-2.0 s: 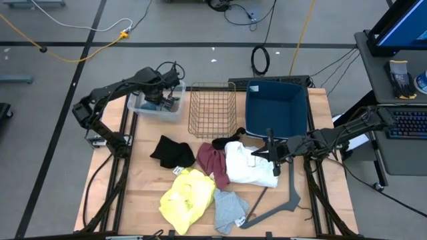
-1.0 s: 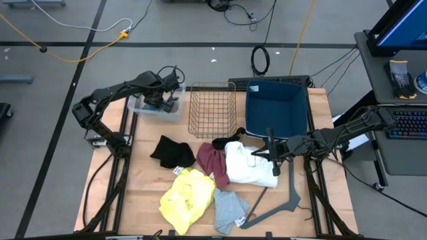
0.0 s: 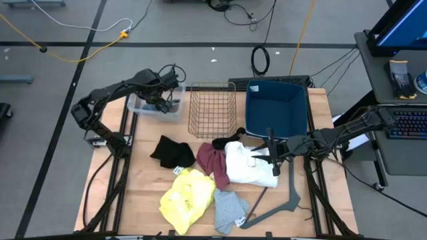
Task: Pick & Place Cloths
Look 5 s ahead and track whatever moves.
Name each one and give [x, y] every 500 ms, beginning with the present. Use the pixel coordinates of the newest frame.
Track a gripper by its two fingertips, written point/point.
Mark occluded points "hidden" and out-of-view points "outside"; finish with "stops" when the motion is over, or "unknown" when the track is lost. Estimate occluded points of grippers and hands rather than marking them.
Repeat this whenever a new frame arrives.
robot's left gripper: [146, 100]/[155, 106] [144, 91]/[155, 96] [164, 90]/[174, 96] [198, 120]/[201, 132] [216, 141]/[217, 153] [222, 140]/[225, 151] [222, 142]/[223, 153] [222, 142]/[223, 152] [222, 138]/[224, 148] [223, 140]/[224, 146] [225, 152]/[225, 152]

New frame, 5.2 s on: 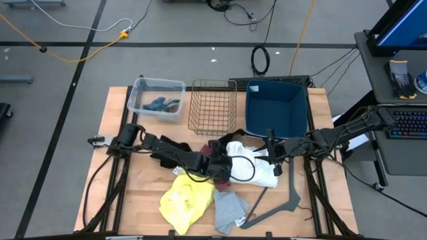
black sock: [227, 140] [223, 140] [216, 136] [206, 118] [187, 85] [167, 71] [161, 79] [166, 89] [171, 96] stops
robot's left gripper: [226, 153]/[226, 153] [224, 148]/[224, 148] [219, 134]/[219, 134] [210, 113]/[210, 113] [185, 74]/[185, 74] [163, 49]/[163, 49] [160, 45]/[160, 45] [166, 59]/[166, 59] [168, 73]/[168, 73] [168, 81]/[168, 81] [165, 83]/[165, 83]

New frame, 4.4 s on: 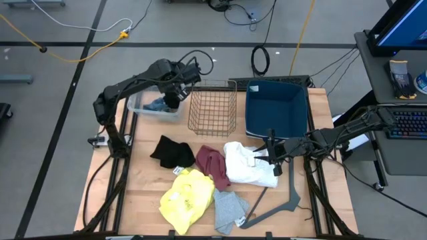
robot's left gripper: [169, 80]/[169, 80] [166, 82]/[166, 82] [155, 94]/[155, 94] [150, 95]/[150, 95] [145, 88]/[149, 91] [143, 86]/[149, 91] [154, 87]/[160, 91] [174, 118]/[178, 124] [175, 137]/[179, 144] [180, 150]/[183, 157] [183, 154]/[184, 161]

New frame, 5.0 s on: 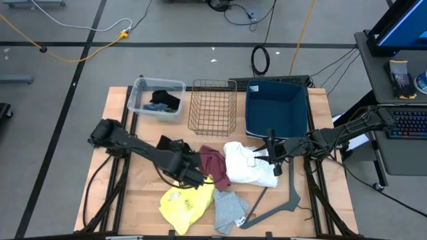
black cloth with white tag: [173, 153] [173, 153] [173, 153] [173, 153] [172, 153] [170, 152] [170, 151] [170, 152] [172, 153] [178, 153] [196, 156]
robot's left gripper: [183, 154]/[184, 161] [178, 149]/[181, 156] [170, 149]/[176, 159] [170, 151]/[175, 163] [178, 151]/[183, 164] [172, 148]/[177, 160] [171, 150]/[175, 159] [168, 153]/[168, 154] [167, 150]/[167, 150] [176, 151]/[177, 151] [199, 158]/[199, 158]

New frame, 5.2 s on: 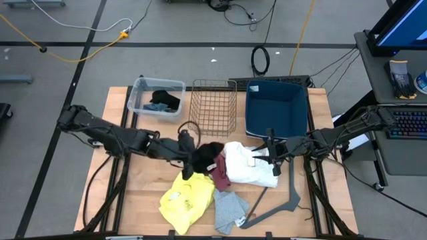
black cloth with white tag: [205, 157] [218, 136] [209, 100] [208, 92] [216, 92] [218, 97] [215, 104] [213, 107] stops
robot's left gripper: [207, 155]/[207, 155] [218, 135]/[218, 135] [210, 100]/[210, 100] [206, 90]/[206, 90] [215, 90]/[215, 90] [218, 92]/[218, 92] [216, 99]/[216, 99] [214, 100]/[214, 100] [211, 102]/[213, 105] [206, 99]/[212, 108] [209, 110]/[213, 121]
robot's right gripper: [252, 156]/[252, 151] [252, 156]/[252, 151] [252, 156]/[252, 151] [252, 156]/[252, 151] [253, 157]/[252, 152] [253, 157]/[252, 152] [253, 157]/[252, 152] [253, 157]/[252, 152] [253, 157]/[252, 152] [253, 157]/[252, 152] [250, 165]/[249, 160]

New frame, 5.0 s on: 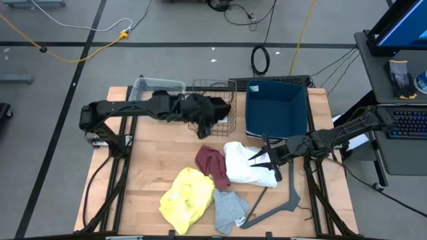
robot's left gripper: [209, 110]/[213, 121] [199, 123]/[202, 132] [184, 128]/[187, 137] [180, 135]/[182, 144] [178, 139]/[180, 149] stops
robot's right gripper: [250, 165]/[249, 160] [240, 171]/[239, 166] [233, 172]/[231, 165] [222, 172]/[219, 161] [213, 166]/[211, 155] [212, 162]/[211, 151] [212, 163]/[210, 153] [212, 163]/[210, 156] [211, 161]/[211, 159] [208, 162]/[208, 162] [206, 159]/[206, 159]

